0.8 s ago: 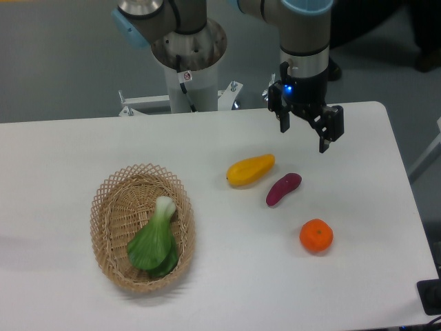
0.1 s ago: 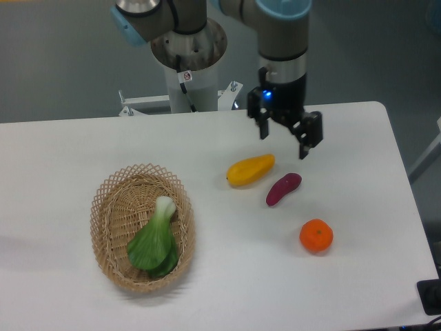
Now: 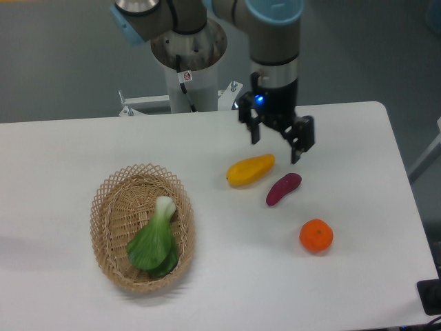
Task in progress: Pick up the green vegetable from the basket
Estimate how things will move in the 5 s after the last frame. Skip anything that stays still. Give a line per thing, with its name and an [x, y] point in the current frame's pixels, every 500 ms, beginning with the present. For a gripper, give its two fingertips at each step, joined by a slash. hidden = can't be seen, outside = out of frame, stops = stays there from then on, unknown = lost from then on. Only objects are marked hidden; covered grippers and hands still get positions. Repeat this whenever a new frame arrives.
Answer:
green bok choy: [154, 241] [154, 241] [154, 241] [154, 241] [154, 241] [154, 241] [151, 242] [163, 243] [180, 243] [209, 233] [247, 214]
gripper: [288, 162]/[251, 144] [229, 212]/[187, 202] [189, 225]/[151, 213] [185, 220]/[150, 207] [174, 223]/[141, 209] [175, 223]/[144, 211] [170, 224]/[150, 216] [167, 223]/[153, 218] [183, 224]/[168, 219] [248, 209]/[232, 204] [294, 180]/[278, 174]

